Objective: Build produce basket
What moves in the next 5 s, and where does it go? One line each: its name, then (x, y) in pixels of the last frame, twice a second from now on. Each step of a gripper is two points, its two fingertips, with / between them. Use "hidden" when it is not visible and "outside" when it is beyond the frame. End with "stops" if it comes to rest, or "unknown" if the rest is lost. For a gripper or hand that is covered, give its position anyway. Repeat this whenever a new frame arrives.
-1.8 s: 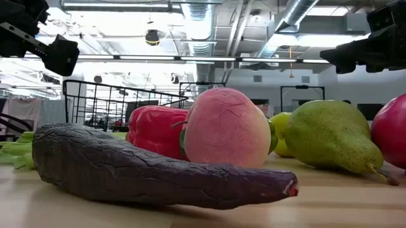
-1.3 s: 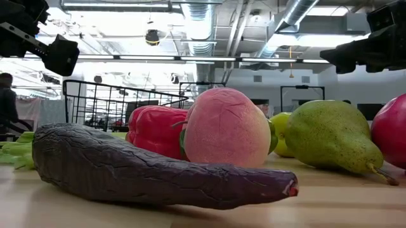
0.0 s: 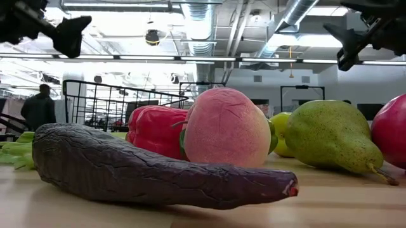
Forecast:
robot's left gripper: (91, 13)/outside (104, 30)/outside (105, 43)/(98, 12) (103, 25)/outside (107, 14)/outside (134, 4)/outside (167, 30)/(170, 2) (188, 81)/(190, 59) (184, 102)/(182, 80) (177, 106)/(175, 90) (175, 130)/(171, 117)
robot's right gripper: (339, 5)/(323, 29) (323, 29)/(315, 49) (323, 29)/(315, 49) (322, 28)/(315, 47) (313, 19)/(310, 37) (293, 36)/(295, 48) (291, 49)/(293, 59) (291, 50)/(294, 60) (291, 51)/(294, 60) (293, 54)/(296, 64) (290, 65)/(294, 72)

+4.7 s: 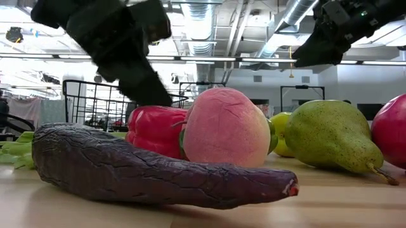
red bell pepper: (159, 133) (162, 131) (169, 126) (181, 120) (196, 93) (185, 55) (162, 47) (146, 64) (145, 76) (143, 89) (143, 100)
pink peach: (227, 130) (230, 129) (236, 129) (246, 128) (241, 128) (237, 128) (235, 128) (233, 128) (235, 128) stops
robot's left gripper: (175, 118)/(173, 106) (174, 132)/(169, 119) (174, 130)/(171, 120) (193, 113)/(194, 100) (204, 95)/(208, 82) (182, 45)/(188, 35) (148, 38)/(156, 35) (139, 67)/(149, 67) (133, 74)/(144, 72) (137, 87)/(149, 87) (137, 97)/(150, 98)
robot's right gripper: (292, 58)/(295, 67) (291, 66)/(294, 73) stops

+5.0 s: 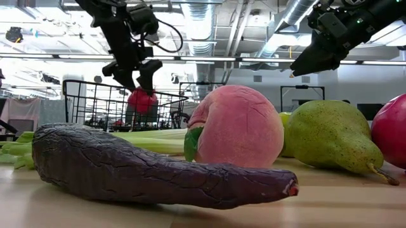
red bell pepper: (143, 100) (141, 114) (143, 121) (146, 129) stops
robot's left gripper: (137, 97)/(150, 98) (136, 108)/(148, 111) (135, 107)/(147, 110) (134, 103)/(149, 109) (163, 81)/(178, 81) (197, 54)/(209, 40) (221, 28)/(228, 3) (255, 83)/(253, 68) (256, 122)/(249, 123) (250, 143)/(245, 146) (248, 143)/(248, 143)
robot's right gripper: (292, 67)/(295, 74) (293, 69)/(296, 76) (293, 69)/(296, 76) (293, 69)/(296, 76) (293, 70)/(297, 76) (293, 69)/(297, 77) (297, 72)/(304, 84) (298, 77)/(304, 87) (299, 89)/(305, 98) (300, 93)/(305, 100) (300, 93)/(305, 100)

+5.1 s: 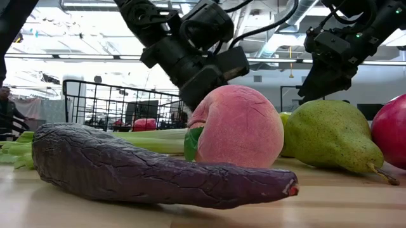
green oblong fruit: hidden hidden (204, 61) (169, 70) (153, 81) (150, 93) (149, 104) (149, 115) (141, 127) (129, 129) (129, 129)
robot's left gripper: (251, 137)/(252, 136) (241, 96)/(245, 92) (180, 57)/(188, 58) (151, 69)/(160, 72) (146, 81)/(154, 83) (143, 96)/(152, 98) (141, 107)/(150, 108) (144, 107)/(154, 106) (149, 104)/(163, 103) (183, 70)/(195, 63) (232, 71)/(244, 59)

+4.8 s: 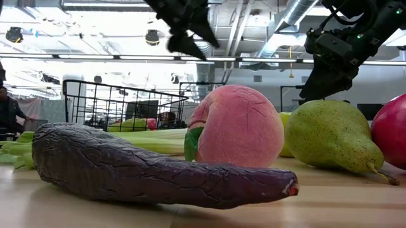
robot's left gripper: (214, 59)/(225, 46) (255, 86)/(270, 75) (273, 107)/(288, 98) (274, 117)/(288, 111) (271, 139)/(284, 136) (270, 138)/(284, 133) (264, 120)/(285, 112) (268, 107)/(289, 98) (273, 101)/(292, 94) (278, 115)/(297, 111) (279, 130)/(297, 129)

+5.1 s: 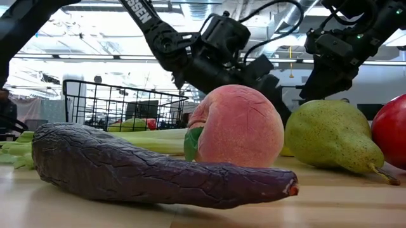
yellow lemon: (287, 134) (282, 128) (278, 122) (261, 98) (197, 65) (131, 76) (114, 102) (120, 113) (108, 118) (95, 124) (93, 125)
robot's left gripper: (280, 134)/(299, 132) (282, 132)/(298, 129) (274, 131)/(290, 127) (245, 92)/(260, 87) (183, 53)/(196, 54) (117, 71)/(131, 81) (102, 97)/(118, 106) (114, 105)/(134, 112) (127, 95)/(149, 101) (172, 73)/(192, 68) (197, 53)/(217, 39)

